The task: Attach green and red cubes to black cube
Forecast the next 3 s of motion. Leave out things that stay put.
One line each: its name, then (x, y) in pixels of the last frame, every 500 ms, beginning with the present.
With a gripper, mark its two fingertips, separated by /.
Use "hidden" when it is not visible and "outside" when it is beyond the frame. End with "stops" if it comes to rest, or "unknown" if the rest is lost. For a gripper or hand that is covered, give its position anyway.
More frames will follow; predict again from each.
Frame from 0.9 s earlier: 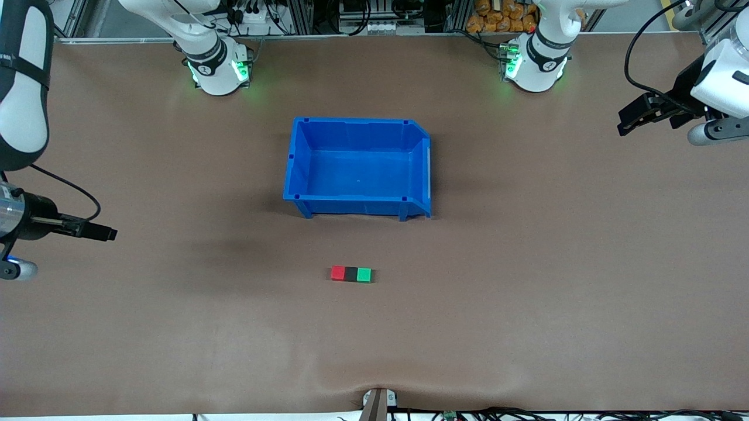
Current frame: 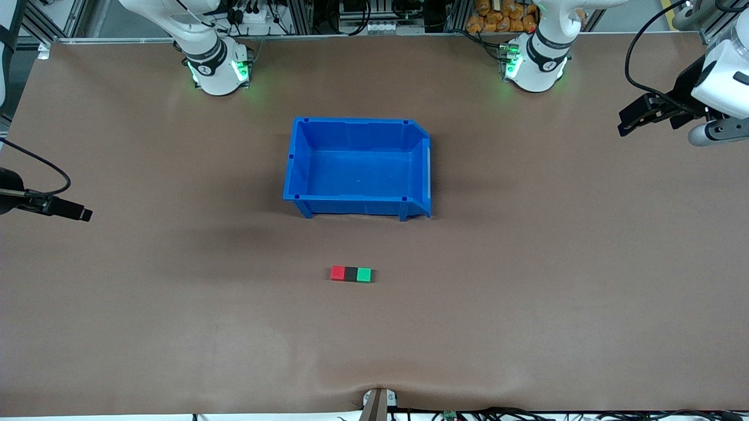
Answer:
robot's right gripper: (49, 207)/(89, 216) (40, 195)/(80, 205) (24, 175)/(66, 183) (9, 150)/(54, 158) (14, 138)/(61, 145) stops

